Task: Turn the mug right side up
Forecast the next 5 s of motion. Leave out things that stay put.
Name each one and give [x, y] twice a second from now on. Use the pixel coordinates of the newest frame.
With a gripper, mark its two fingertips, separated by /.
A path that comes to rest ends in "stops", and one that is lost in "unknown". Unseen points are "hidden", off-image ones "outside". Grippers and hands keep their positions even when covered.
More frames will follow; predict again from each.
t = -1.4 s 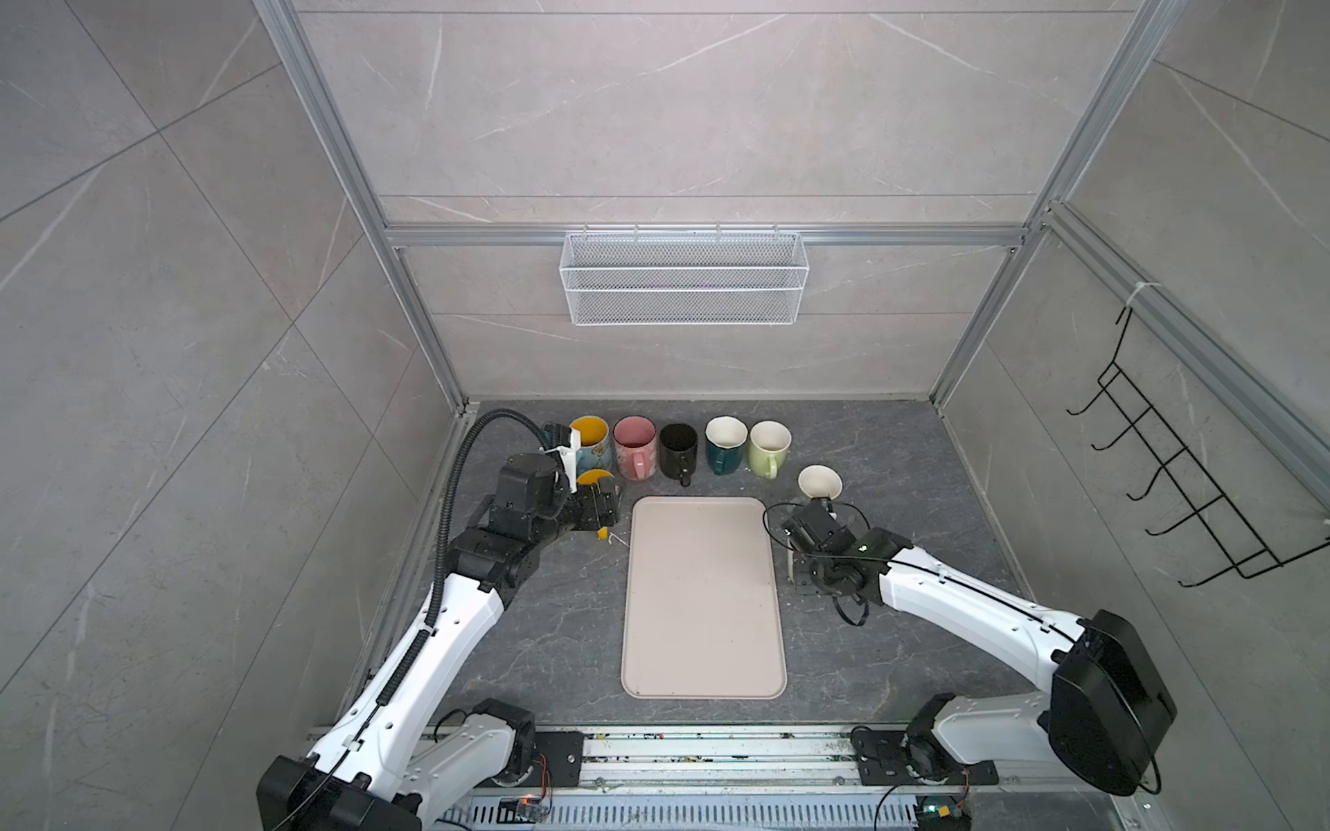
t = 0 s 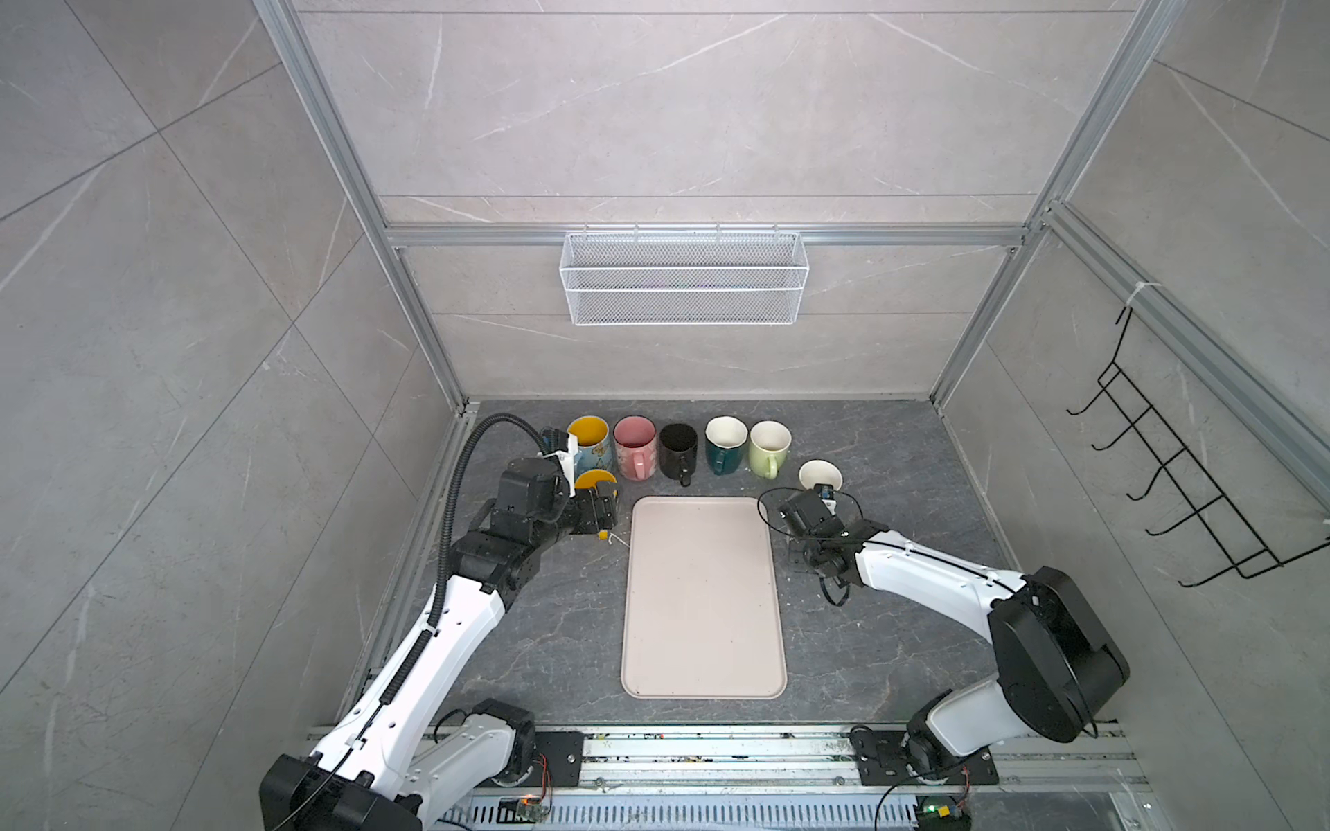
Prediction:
white mug with red interior: [802, 532] [804, 524] [805, 515] [806, 506] stops
left gripper: [611, 490]/[611, 524] [609, 490]/[609, 526] [608, 491]/[608, 526] [607, 492]/[607, 527] [607, 492]/[607, 528] [605, 494]/[605, 529] [576, 506]/[578, 535] [522, 529]/[558, 541] [474, 548]/[540, 534] stops
right gripper: [792, 538]/[808, 519] [794, 532]/[811, 513] [795, 524]/[811, 506] [797, 517]/[812, 498] [798, 511]/[812, 492] [796, 523]/[809, 497] [813, 514]/[823, 487] [836, 513]/[858, 489] [842, 521]/[918, 524] stops

